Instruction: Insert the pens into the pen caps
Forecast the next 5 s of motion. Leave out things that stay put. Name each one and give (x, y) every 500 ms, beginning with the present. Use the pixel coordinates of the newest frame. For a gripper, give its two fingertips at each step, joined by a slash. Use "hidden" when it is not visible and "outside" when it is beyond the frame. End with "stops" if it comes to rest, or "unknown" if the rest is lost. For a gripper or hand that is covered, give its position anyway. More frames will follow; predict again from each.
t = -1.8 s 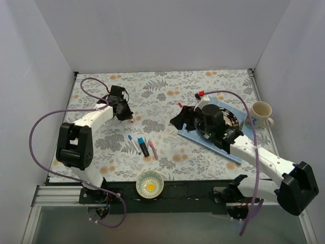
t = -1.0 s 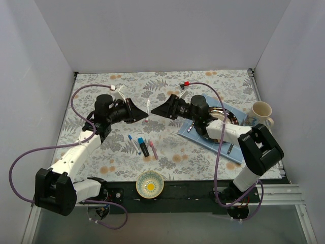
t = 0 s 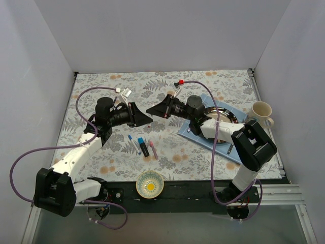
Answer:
white marker with red tip: (151, 116) (149, 117) (142, 115) (136, 113) (136, 113) (136, 113) (137, 119) (142, 127) (140, 125) stops
red pen cap: hidden hidden hidden (180, 105) (180, 105) hidden hidden (168, 132) (168, 132) (168, 132) hidden
robot's left gripper: (151, 120)/(153, 120) (154, 121)/(155, 121) (145, 117)/(147, 117) (140, 116)/(141, 116) (139, 116)/(141, 116) (139, 116)/(141, 116) (142, 123)/(143, 123) (147, 130)/(148, 130) (144, 129)/(145, 129) stops
robot's right gripper: (147, 110)/(147, 110) (144, 112)/(144, 112) (153, 102)/(160, 100) (174, 103)/(180, 100) (179, 106)/(183, 104) (181, 105)/(182, 104) (181, 120)/(181, 120) (174, 111)/(174, 111) (161, 127)/(167, 124) (164, 131)/(169, 128) (164, 133)/(167, 131)

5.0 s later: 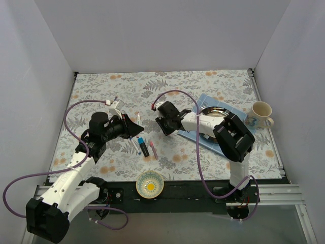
white marker with red tip: (138, 125) (138, 125) (144, 135) (154, 137) (159, 135) (160, 135) stops
robot's left gripper: (142, 128)/(144, 128) (142, 128)/(144, 128) (147, 136)/(149, 136) (158, 141)/(159, 141) (164, 139)/(165, 140) stops
robot's right gripper: (164, 133)/(167, 131) (165, 132)/(166, 132) (167, 128)/(168, 128) (167, 109)/(168, 109) (166, 114)/(167, 113) (163, 113)/(164, 113) stops

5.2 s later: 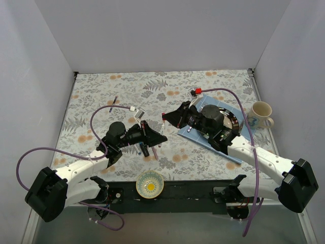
white marker with red tip: (162, 133) (162, 131) (161, 125) (158, 121) (159, 125) (159, 126) (161, 129) (163, 132) (162, 134) (160, 134) (157, 131)
red pen cap: (164, 116) (164, 117) (162, 113) (161, 110) (161, 116) (161, 117) (162, 120) (164, 124) (164, 125) (163, 125) (162, 123)
robot's left gripper: (167, 138)/(167, 139) (167, 134)/(168, 135) (167, 129)/(168, 130) (164, 124)/(165, 126) (164, 128)/(165, 130) (164, 129)/(165, 131) (166, 135)/(166, 137) (168, 136)/(168, 138) (168, 137)/(168, 139) (164, 136)/(164, 138) (162, 133)/(162, 135)
robot's right gripper: (163, 115)/(164, 115) (164, 115)/(165, 115) (164, 118)/(164, 117) (159, 111)/(167, 102) (153, 108)/(159, 101) (154, 109)/(155, 108) (154, 118)/(155, 117) (156, 121)/(156, 120) (155, 122)/(155, 121) (154, 123)/(154, 122) (156, 117)/(156, 116)

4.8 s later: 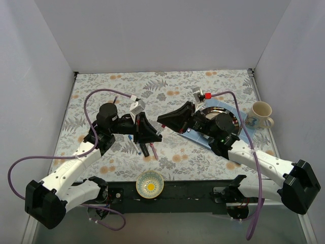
white marker with red tip: (158, 133) (154, 128) (154, 128) (146, 120) (139, 126) (133, 139) (129, 146) stops
red pen cap: (164, 125) (158, 118) (157, 119) (147, 109) hidden hidden hidden (122, 140) stops
robot's left gripper: (162, 135)/(162, 137) (160, 129)/(160, 131) (159, 130)/(159, 132) (152, 117)/(153, 118) (132, 135)/(134, 134) (127, 152)/(130, 150) (122, 131)/(134, 125) (112, 102)/(122, 99) (109, 104)/(115, 102) (111, 105)/(115, 104) (113, 107)/(115, 106)
robot's right gripper: (156, 120)/(157, 119) (151, 112)/(151, 111) (148, 113)/(148, 112) (151, 131)/(160, 123) (169, 127)/(182, 120) (172, 128)/(185, 121) (170, 131)/(183, 124) (171, 135)/(183, 127) (175, 133)/(188, 125) stops

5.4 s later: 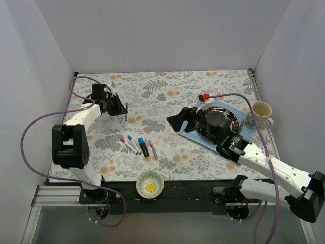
thin purple pen: (126, 112) (141, 114) (150, 117) (156, 119) (164, 121) (173, 123) (176, 124) (177, 123) (174, 126) (161, 140) (152, 142)
robot's left gripper: (126, 112)/(127, 112) (144, 116)/(145, 116) (150, 117)/(151, 117) (153, 119)/(153, 119) (140, 119)/(147, 115) (108, 138)/(116, 132) (107, 145)/(113, 141) (110, 143)/(112, 141) (112, 141)/(115, 140) (127, 119)/(129, 118) (140, 111)/(142, 111)
robot's right gripper: (168, 117)/(181, 114) (159, 109)/(166, 108) (154, 109)/(157, 109) (149, 114)/(149, 114) (162, 111)/(162, 111) (171, 118)/(171, 118) (173, 119)/(173, 119) (174, 118)/(174, 118) (171, 122)/(171, 122) (157, 138)/(157, 138) (147, 139)/(147, 139)

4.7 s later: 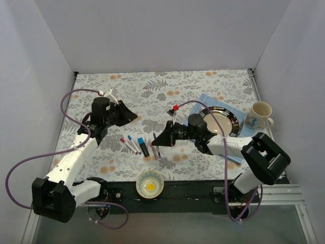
thin purple pen: (157, 145) (150, 140) (146, 136) stops
robot's left gripper: (134, 116)/(136, 115) (142, 113)/(143, 113) (142, 113)/(144, 114) (142, 114)/(144, 114) (142, 114)/(144, 114) (143, 117)/(144, 117) stops
robot's right gripper: (152, 142)/(152, 142) (145, 137)/(145, 137) (141, 133)/(141, 133) (140, 133)/(140, 133) (139, 134)/(139, 134) (139, 133)/(139, 133) (140, 137)/(140, 137) stops

